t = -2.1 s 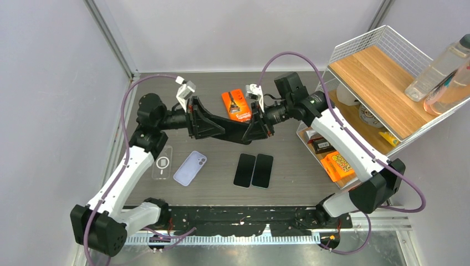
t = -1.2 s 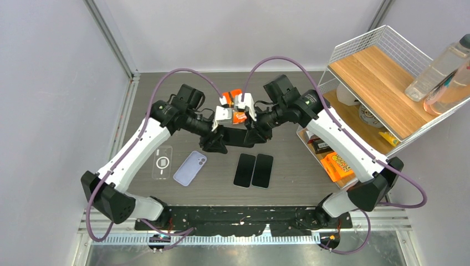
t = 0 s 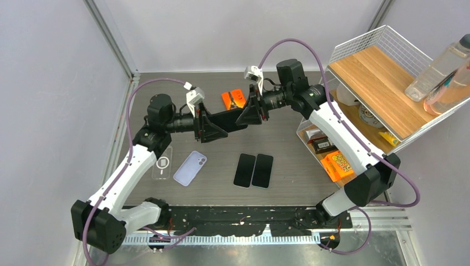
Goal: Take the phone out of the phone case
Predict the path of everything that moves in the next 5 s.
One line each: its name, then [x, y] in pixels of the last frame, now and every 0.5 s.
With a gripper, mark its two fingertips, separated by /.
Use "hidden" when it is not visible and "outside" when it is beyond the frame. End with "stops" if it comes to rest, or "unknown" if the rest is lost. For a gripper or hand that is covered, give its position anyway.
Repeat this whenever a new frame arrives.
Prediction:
black phone: [227, 121] [228, 123] [232, 128] [233, 131] [230, 139] [227, 140] [225, 141] [221, 142] [219, 143] [218, 145] [217, 147]
black phone case: [227, 121] [228, 123] [232, 128] [233, 131] [230, 139] [227, 140] [225, 141] [221, 142] [219, 143] [218, 145] [217, 147]
robot's left gripper: [226, 126]/[228, 133] [225, 129]/[227, 137] [222, 123]/[224, 140] [228, 139]/[228, 142] [225, 147]/[225, 149] [225, 144]/[226, 146] [221, 147]/[221, 150] [215, 145]/[216, 148] [212, 146]/[213, 149] [209, 148]/[210, 151] [212, 152]/[213, 155]
robot's right gripper: [237, 123]/[237, 119] [237, 125]/[237, 123] [244, 128]/[243, 126] [243, 130]/[243, 128] [241, 129]/[242, 117] [237, 128]/[237, 123] [234, 133]/[233, 131] [233, 134]/[231, 132] [231, 136]/[230, 135] [229, 137]/[228, 137] [228, 126]/[228, 119]

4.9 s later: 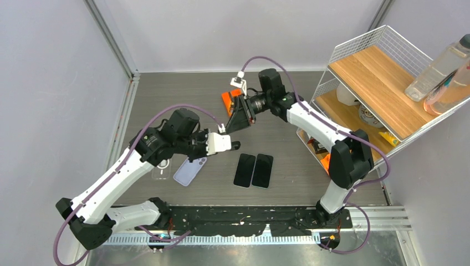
black phone: [219, 147] [215, 144] [220, 135] [221, 133] [221, 136] [222, 147] [225, 159] [227, 172] [228, 182] [225, 173] [222, 153]
black phone case: [219, 147] [215, 144] [220, 135] [221, 133] [221, 136] [222, 147] [225, 159] [227, 172] [228, 182] [225, 173] [222, 153]
robot's left gripper: [211, 149]/[211, 152] [206, 147]/[207, 150] [216, 144]/[216, 146] [218, 142]/[218, 145] [218, 144]/[219, 147] [218, 158]/[217, 161] [220, 167]/[219, 171] [222, 171]/[221, 175] [220, 185]/[218, 188] [217, 173]/[215, 176] [215, 158]/[215, 161]
robot's right gripper: [227, 131]/[226, 129] [243, 126]/[245, 106] [243, 140]/[243, 121] [237, 142]/[236, 129] [235, 141]/[234, 139] [238, 155]/[236, 151] [243, 166]/[239, 162] [247, 172]/[243, 167] [242, 163]/[242, 163] [247, 157]/[243, 149] [253, 158]/[249, 148]

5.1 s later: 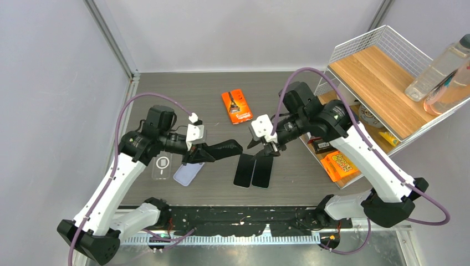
robot's left gripper: [215, 156]/[215, 159] [216, 154]/[216, 158] [216, 154]/[216, 157] [216, 155]/[216, 158] [216, 156]/[216, 159] [215, 158]/[215, 162] [215, 158]/[215, 162] [216, 159]/[216, 162] [216, 159]/[216, 162] [217, 155]/[218, 158] [223, 133]/[225, 150]
robot's right gripper: [252, 158]/[248, 148] [246, 156]/[242, 146] [244, 155]/[241, 146] [244, 154]/[241, 145] [243, 153]/[240, 145] [241, 154]/[239, 146] [240, 154]/[237, 147] [239, 152]/[237, 145] [236, 152]/[234, 145] [232, 151]/[230, 148] [230, 155]/[230, 153]

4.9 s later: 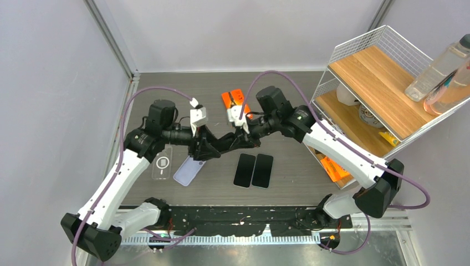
black phone: [223, 145] [218, 155] [219, 155] [220, 155] [221, 155] [223, 154] [227, 152] [233, 149] [234, 150] [234, 153] [234, 156]
black phone case: [223, 145] [218, 155] [219, 156] [220, 156] [221, 157] [219, 163] [216, 172] [209, 170] [199, 165] stops
robot's left gripper: [219, 143]/[221, 155] [225, 126]/[229, 140] [224, 131]/[229, 142] [227, 132]/[231, 141] [233, 139]/[236, 146] [234, 153]/[234, 154] [225, 158]/[226, 158] [213, 156]/[214, 156] [199, 149]/[200, 149] [194, 142]/[195, 142] [203, 148]/[205, 147]
robot's right gripper: [231, 148]/[230, 146] [232, 154]/[231, 153] [232, 153]/[232, 152] [234, 154]/[234, 152] [236, 155]/[236, 153] [236, 154]/[236, 152] [240, 151]/[240, 149] [247, 147]/[247, 145] [247, 148]/[247, 147] [244, 147]/[244, 146] [241, 146]/[241, 145]

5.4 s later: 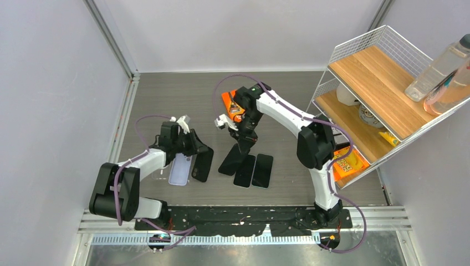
black phone: [234, 159] [227, 167] [224, 169] [222, 166] [222, 166] stops
robot's left gripper: [204, 149]/[207, 148] [201, 154]/[207, 152] [200, 155]/[209, 151] [201, 155]/[211, 151] [204, 156]/[212, 154] [207, 163]/[209, 163] [210, 162]/[211, 162] [206, 161]/[207, 161] [211, 161]/[212, 161] [209, 162]/[217, 161] [193, 158]/[210, 156]
robot's right gripper: [242, 154]/[242, 153] [234, 159]/[234, 159] [235, 164]/[234, 162] [232, 160]/[232, 156] [232, 161]/[232, 150] [234, 159]/[235, 147] [238, 160]/[239, 148] stops

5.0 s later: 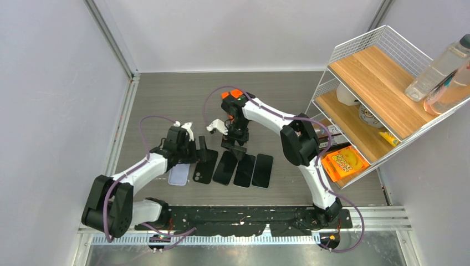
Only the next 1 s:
robot's left gripper: [193, 158]/[210, 157] [175, 128]/[196, 129] [162, 128]/[184, 133]
robot's right gripper: [239, 160]/[241, 146] [243, 142]/[247, 122] [264, 126]/[279, 112]

